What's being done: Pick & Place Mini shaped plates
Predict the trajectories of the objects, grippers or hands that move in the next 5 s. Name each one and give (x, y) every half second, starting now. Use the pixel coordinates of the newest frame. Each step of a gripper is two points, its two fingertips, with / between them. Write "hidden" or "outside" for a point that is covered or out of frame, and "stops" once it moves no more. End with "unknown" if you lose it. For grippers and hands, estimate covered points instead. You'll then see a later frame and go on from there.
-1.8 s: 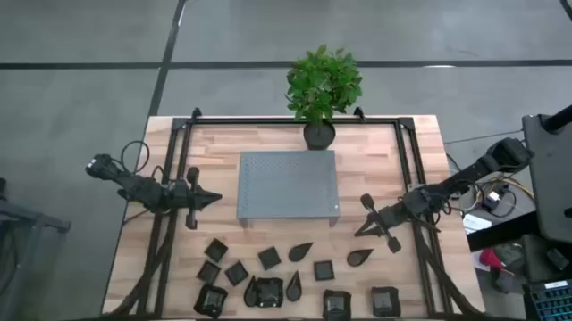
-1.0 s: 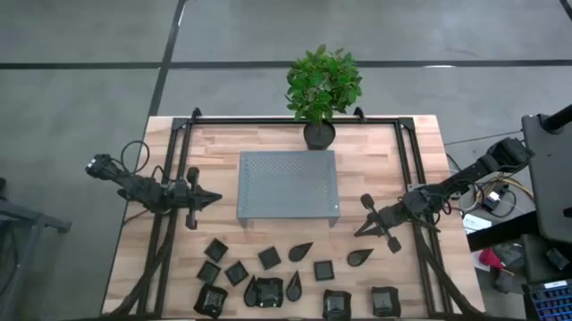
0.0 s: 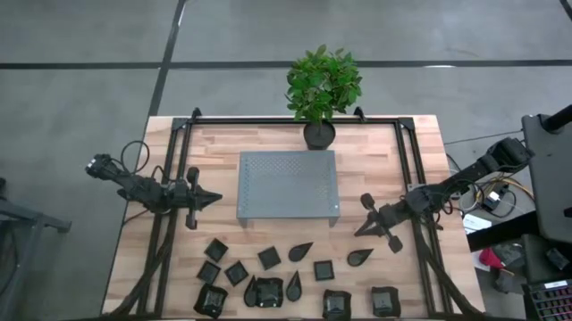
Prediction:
black wavy square dish: (385, 301) (385, 301) (385, 301) (385, 301) (385, 301) (385, 301) (385, 301) (385, 301) (386, 301) (390, 296) (388, 287)
robot's right gripper: (355, 235)/(355, 235) (358, 229)/(358, 229) (352, 241)/(352, 241) (359, 271)/(359, 271) (380, 297)/(380, 297) (387, 318)/(388, 308) outside/(388, 314) outside/(385, 318) outside/(384, 317) (385, 317)/(385, 317) (386, 303)/(386, 303)

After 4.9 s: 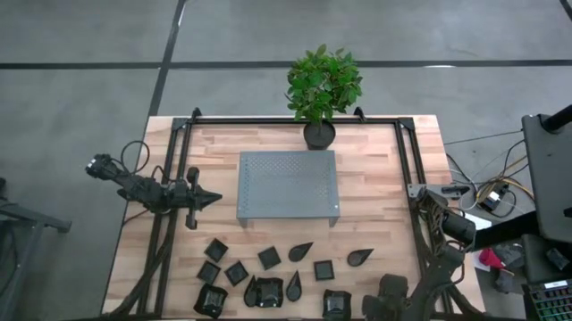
black wavy square dish: (392, 290) (369, 274) (346, 258) (326, 232) (309, 199) (307, 175) (311, 172) (315, 169) stops
robot's right gripper: (388, 306)/(388, 306) (377, 292)/(377, 292) (350, 275)/(350, 275) (324, 249)/(324, 249) (311, 212)/(311, 212) (309, 190)/(308, 190) (308, 187)/(308, 187) (316, 183)/(316, 183) (318, 179)/(318, 177) (318, 190)/(317, 184) (325, 237)/(325, 233)

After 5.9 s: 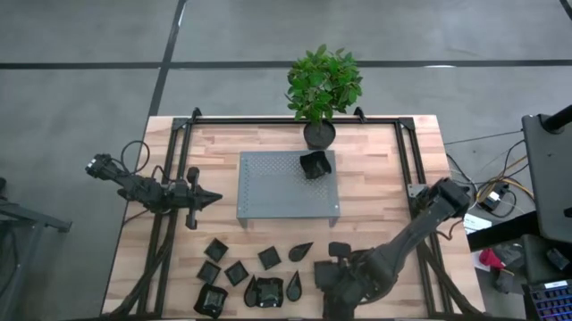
robot's right gripper: (324, 286)/(324, 282) (332, 299)/(332, 296) (333, 316)/(333, 312) (332, 316)/(332, 313) outside/(332, 318) outside outside outside/(337, 319) outside/(337, 319) stops

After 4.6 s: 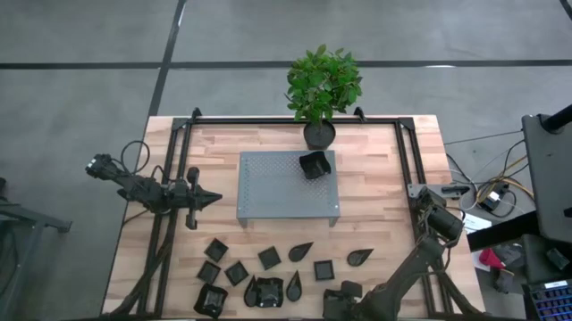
black wavy square dish: (337, 304) (339, 302) (330, 274) (321, 244) (312, 214) (312, 193) (313, 173) (314, 164) stops
robot's right gripper: outside/(337, 318) (337, 319)/(337, 318) (342, 308)/(342, 308) (329, 266)/(329, 266) (317, 229)/(317, 229) (325, 193)/(325, 193) (320, 178)/(320, 178) (319, 175)/(319, 175) (319, 177)/(318, 172) (321, 209)/(320, 203) (317, 241)/(317, 237)

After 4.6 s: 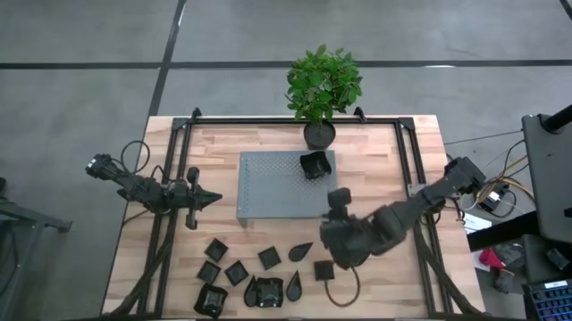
robot's right gripper: (322, 221)/(321, 216) (317, 246)/(317, 242) (313, 258)/(313, 254) (310, 272)/(310, 268) (302, 280)/(302, 276) (329, 277)/(329, 274) (355, 281)/(355, 278) (365, 267)/(365, 264) (365, 266)/(364, 263) stops

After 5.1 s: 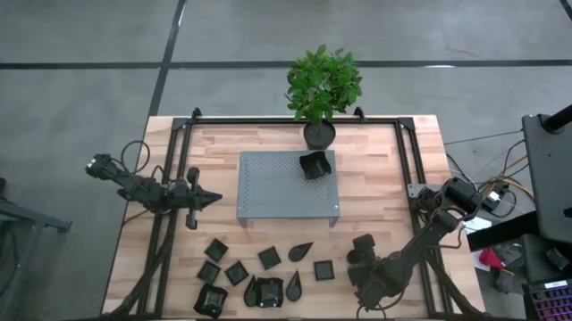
black teardrop dish: (358, 256) (359, 253) (355, 255) (346, 257) (332, 239) (320, 215) (312, 198) (309, 197) stops
robot's right gripper: (361, 265)/(360, 262) (361, 262)/(361, 262) (355, 265)/(355, 265) (347, 267)/(347, 267) (336, 256)/(336, 256) (318, 215)/(318, 215) (311, 206)/(311, 206) (310, 206)/(310, 206) (310, 206)/(310, 206) (309, 204)/(309, 201) (305, 219)/(304, 214)

